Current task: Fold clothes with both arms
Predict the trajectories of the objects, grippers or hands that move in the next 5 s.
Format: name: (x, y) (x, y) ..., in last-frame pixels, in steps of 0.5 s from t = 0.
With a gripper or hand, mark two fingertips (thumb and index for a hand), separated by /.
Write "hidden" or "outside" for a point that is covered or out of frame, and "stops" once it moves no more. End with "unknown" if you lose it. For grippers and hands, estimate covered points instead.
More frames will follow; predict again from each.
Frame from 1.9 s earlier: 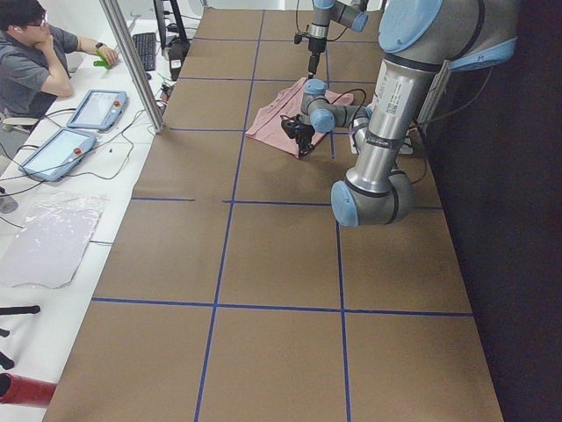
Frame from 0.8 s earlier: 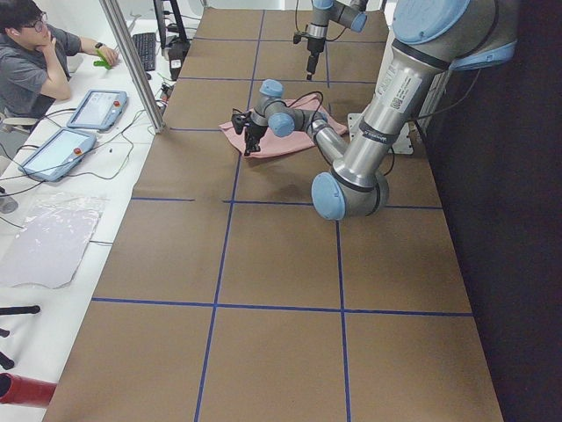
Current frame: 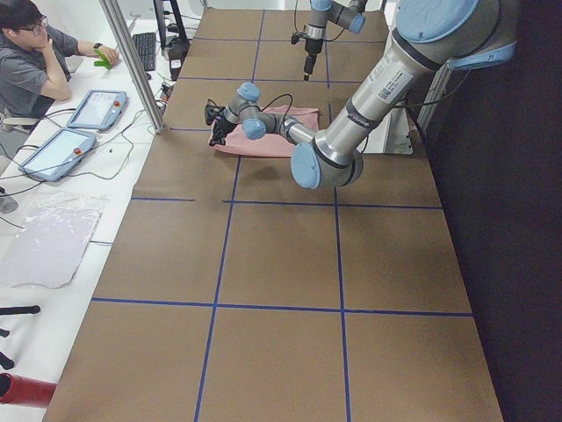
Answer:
hand on the left: (41, 36)/(45, 28) (42, 36)/(47, 28) (44, 36)/(49, 28) (44, 36)/(50, 28) (45, 37)/(50, 29) (46, 37)/(51, 29) (46, 38)/(51, 30) (47, 39)/(52, 31) stops
hand on the right: (107, 59)/(113, 64) (108, 58)/(114, 64) (109, 57)/(115, 63) (109, 57)/(115, 63) (109, 57)/(116, 63) (110, 57)/(116, 63) (109, 56)/(115, 63) (109, 53)/(116, 58) stops
robot's left gripper: (212, 145)/(212, 145) (205, 147)/(205, 145) (215, 150)/(214, 135) (252, 154)/(247, 137) (300, 155)/(289, 141) (316, 160)/(303, 147) (320, 162)/(308, 150) (320, 161)/(309, 151) (314, 156)/(314, 156) (314, 155)/(314, 155) (313, 152)/(313, 152)
robot's right gripper: (305, 80)/(309, 74) (304, 80)/(308, 74) (302, 81)/(306, 75) (301, 81)/(305, 75) (301, 83)/(304, 76) (300, 83)/(304, 77) (300, 83)/(304, 76) (300, 82)/(304, 76) (300, 82)/(304, 76) (301, 87)/(306, 80) (304, 98)/(310, 90)

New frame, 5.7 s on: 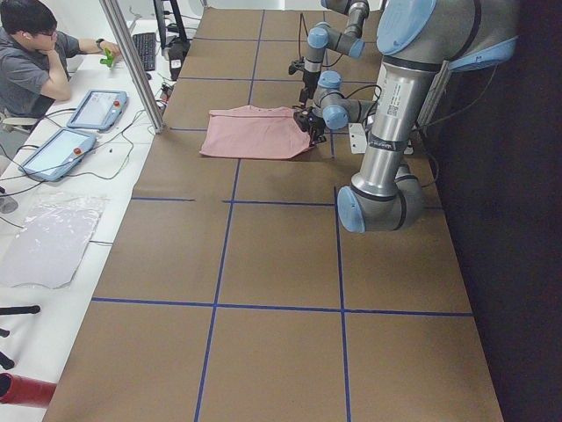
pink shirt: (257, 133) (257, 133) (257, 133) (258, 132) (258, 132) (262, 132) (271, 133) (281, 134) (285, 135) (280, 136) (276, 137)
robot's left gripper: (311, 146)/(311, 146) (311, 146)/(311, 146) (311, 147)/(311, 146) (311, 147)/(311, 146) (311, 147)/(311, 147) (312, 146)/(312, 146) (320, 142)/(320, 141) (339, 136)/(339, 136) (338, 135)/(338, 135) (318, 137)/(318, 137) (306, 142)/(306, 142)
robot's right gripper: (302, 108)/(310, 99) (302, 113)/(310, 104) (302, 117)/(310, 107) (304, 119)/(311, 110) (308, 116)/(308, 116) (307, 114)/(308, 114) (308, 110)/(309, 110) (324, 102)/(324, 102) (325, 102)/(325, 101) (309, 104)/(309, 104) (299, 104)/(299, 104)

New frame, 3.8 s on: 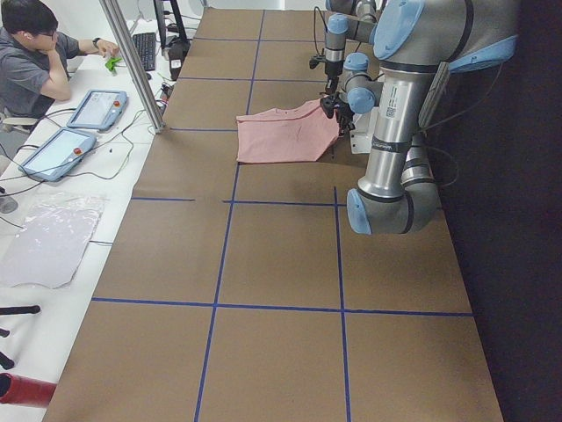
pink shirt: (286, 134) (282, 136) (278, 137) (272, 136) (266, 135) (256, 135) (249, 135) stops
hand on the left: (49, 40)/(54, 33) (49, 40)/(54, 33) (49, 40)/(54, 33) (49, 40)/(54, 33) (49, 40)/(54, 33) (49, 40)/(54, 33) (49, 40)/(54, 33) (48, 40)/(53, 33) (45, 40)/(50, 33) (42, 40)/(46, 32) (40, 37)/(43, 28)
robot's left gripper: (341, 135)/(341, 135) (327, 135)/(327, 134) (309, 142)/(309, 141) (303, 140)/(303, 140) (272, 145)/(272, 145) (235, 152)/(232, 146) (232, 156)/(227, 139) (217, 160)/(216, 141) (197, 190)/(204, 170) (183, 232)/(199, 211) (194, 265)/(214, 241)
robot's right gripper: (329, 102)/(330, 102) (314, 102)/(315, 102) (302, 105)/(303, 105) (294, 104)/(294, 104) (260, 109)/(260, 109) (223, 113)/(225, 111) (209, 108)/(218, 101) (211, 89)/(216, 79) (228, 49)/(228, 40) (248, 18)/(245, 10) (262, 6)/outside

